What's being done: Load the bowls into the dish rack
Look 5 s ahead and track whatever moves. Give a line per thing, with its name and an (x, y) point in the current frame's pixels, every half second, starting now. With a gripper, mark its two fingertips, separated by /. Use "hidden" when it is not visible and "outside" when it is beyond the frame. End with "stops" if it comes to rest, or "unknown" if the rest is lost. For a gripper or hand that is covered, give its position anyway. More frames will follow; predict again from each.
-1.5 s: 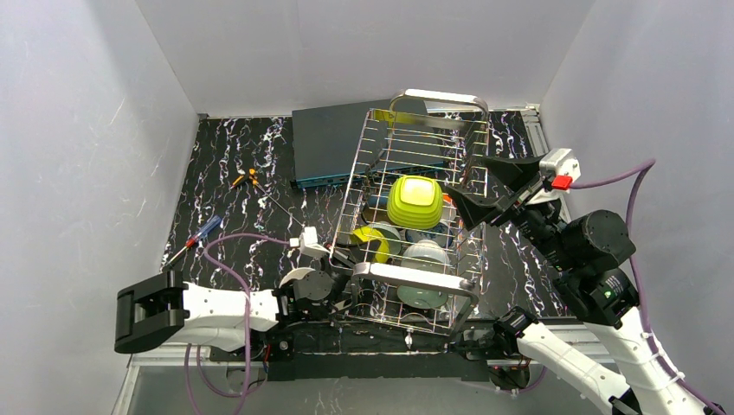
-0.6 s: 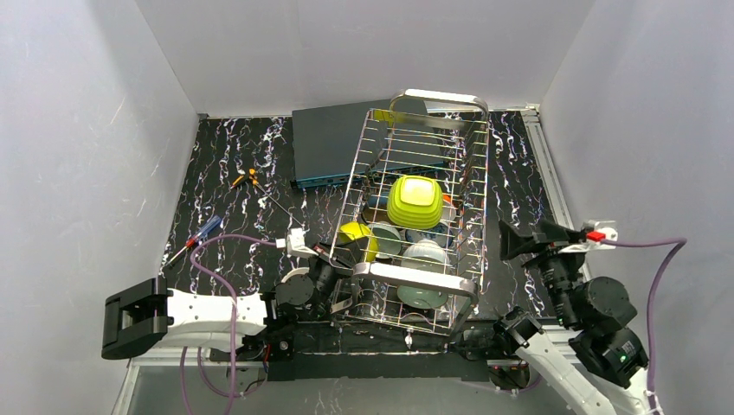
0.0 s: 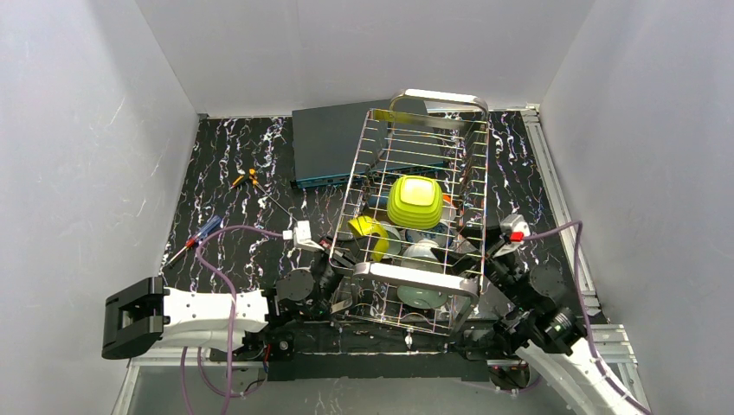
round yellow bowl: (367, 237) (375, 238) (384, 238) (388, 238) (397, 242) (399, 242) (381, 245) (365, 256) (360, 256) (355, 256) (349, 256)
wire dish rack: (414, 216) (409, 216) (405, 216) stops
left gripper: (372, 235)/(368, 244) (381, 233)/(376, 244) (390, 232)/(385, 243) (396, 232)/(390, 243) (405, 234)/(399, 244) (408, 233)/(401, 243) (386, 240)/(382, 250) (365, 247)/(363, 257) (359, 247)/(358, 256) (357, 250)/(356, 259) (355, 254)/(354, 263)
right gripper: (459, 228)/(431, 249) (450, 225)/(423, 250) (441, 221)/(416, 252) (439, 220)/(411, 254) (437, 220)/(408, 255) (437, 220)/(406, 253) (437, 220)/(405, 256) (437, 220)/(404, 255) (437, 220)/(406, 251) (428, 224)/(401, 245) (419, 228)/(396, 238)

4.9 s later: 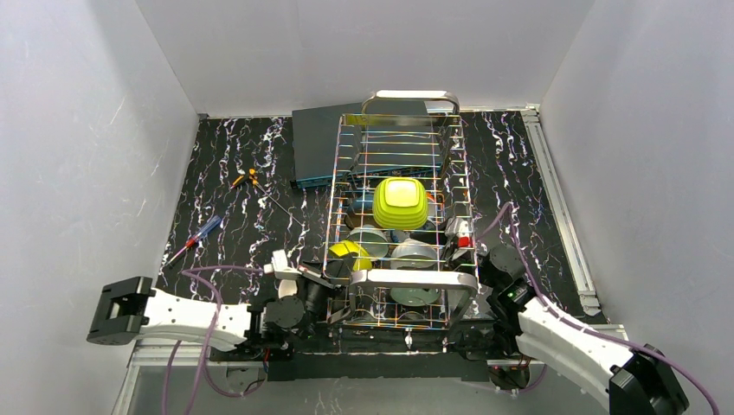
round yellow bowl: (350, 257) (345, 251) (339, 245) (331, 242) (311, 234) (283, 223) (263, 260) (274, 252) (286, 243) (295, 241) (297, 239)
left gripper: (356, 253)/(354, 263) (352, 258)/(352, 265) (348, 262)/(350, 268) (334, 263)/(339, 267) (313, 252)/(320, 256) (292, 235)/(300, 238) (276, 267)/(284, 271) (284, 251)/(293, 252) (291, 234)/(304, 232) (290, 228)/(313, 227) (289, 233)/(301, 262)
right gripper: (420, 228)/(397, 238) (416, 229)/(394, 236) (412, 229)/(391, 233) (405, 231)/(387, 243) (419, 225)/(408, 246) (451, 211)/(447, 238) (457, 213)/(445, 239) stops

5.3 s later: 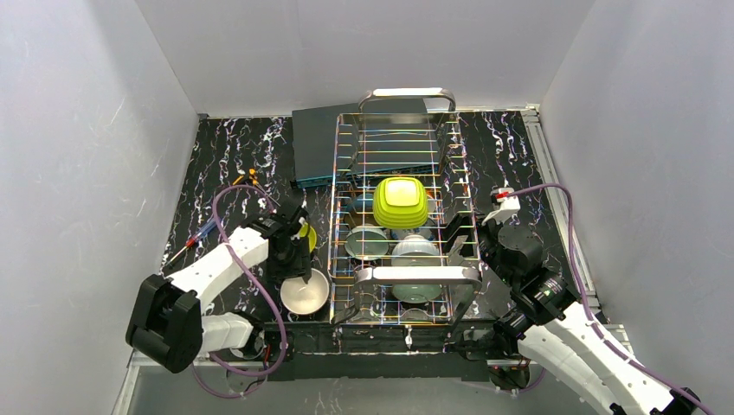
cream white bowl: (305, 291) (308, 279) (314, 259) (339, 243) (356, 252) (360, 253) (363, 254) (367, 256) stops
left gripper: (304, 283)/(309, 276) (295, 277)/(291, 278) (298, 257)/(292, 266) (325, 237)/(319, 246) (342, 242)/(338, 252) (348, 247)/(346, 258) (353, 253)/(353, 264) (358, 259)/(361, 270) (359, 260)/(363, 271) stops

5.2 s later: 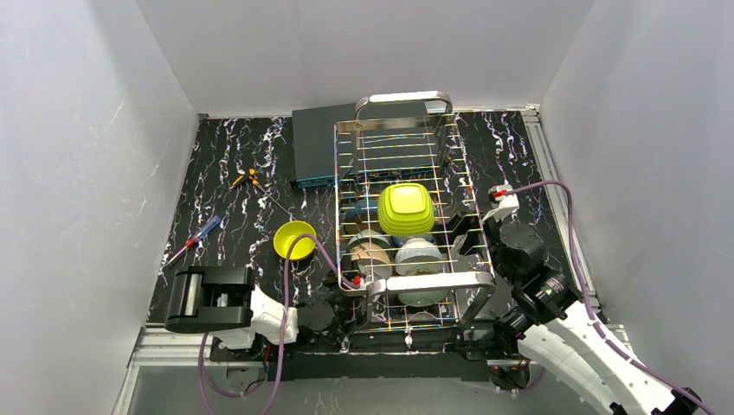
left gripper: (361, 265)/(369, 275) (359, 261)/(373, 279) (352, 268)/(364, 289) (332, 274)/(342, 302) (341, 259)/(349, 272) (347, 253)/(358, 263) (347, 255)/(352, 265) (347, 256)/(346, 267) (348, 257)/(348, 267) (349, 258)/(354, 267) (350, 258)/(357, 267)

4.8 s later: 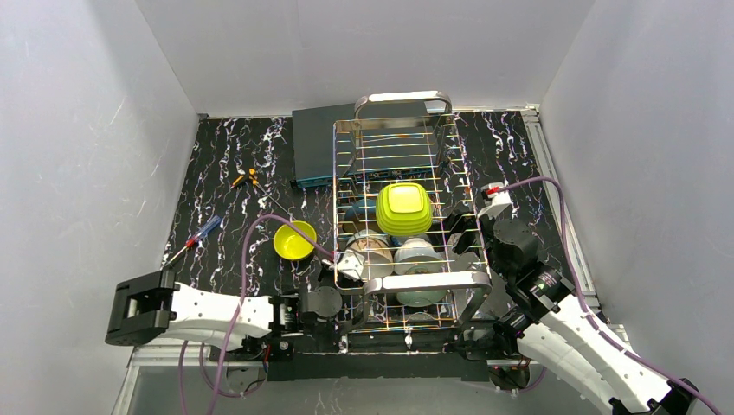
left gripper: (350, 258)/(357, 267) (350, 259)/(358, 267) (350, 259)/(359, 265) (351, 258)/(360, 264) (354, 265)/(362, 272) (355, 270)/(362, 278) (356, 272)/(363, 280) (359, 274)/(366, 281) stops
right gripper: (456, 207)/(454, 248) (456, 207)/(454, 248) (456, 209)/(455, 248) (456, 210)/(455, 249) (443, 222)/(431, 252) (422, 236)/(404, 258) (412, 239)/(401, 263) (414, 241)/(404, 266) stops

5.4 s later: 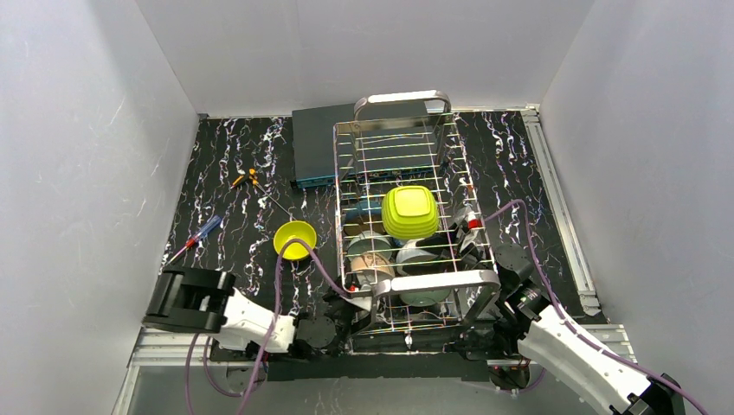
cream white bowl: (370, 273) (364, 271) (353, 267) (344, 264) (337, 260) (336, 252) (337, 241) (335, 235) (323, 226) (296, 201) (268, 159)
left gripper: (361, 280)/(368, 287) (349, 274)/(352, 282) (334, 266)/(331, 275) (325, 261)/(319, 270) (319, 259)/(314, 268) (320, 252)/(314, 260) (323, 245)/(318, 250) (321, 238)/(316, 244) (307, 230)/(302, 236) (278, 206)/(274, 216) (248, 169)/(247, 185)
right gripper: (417, 242)/(407, 268) (431, 238)/(425, 268) (449, 232)/(450, 267) (455, 226)/(459, 258) (453, 220)/(455, 243) (453, 227)/(455, 247) (454, 239)/(455, 259) (449, 239)/(453, 259) (454, 217)/(458, 237) (478, 163)/(485, 181) (501, 122)/(505, 149)

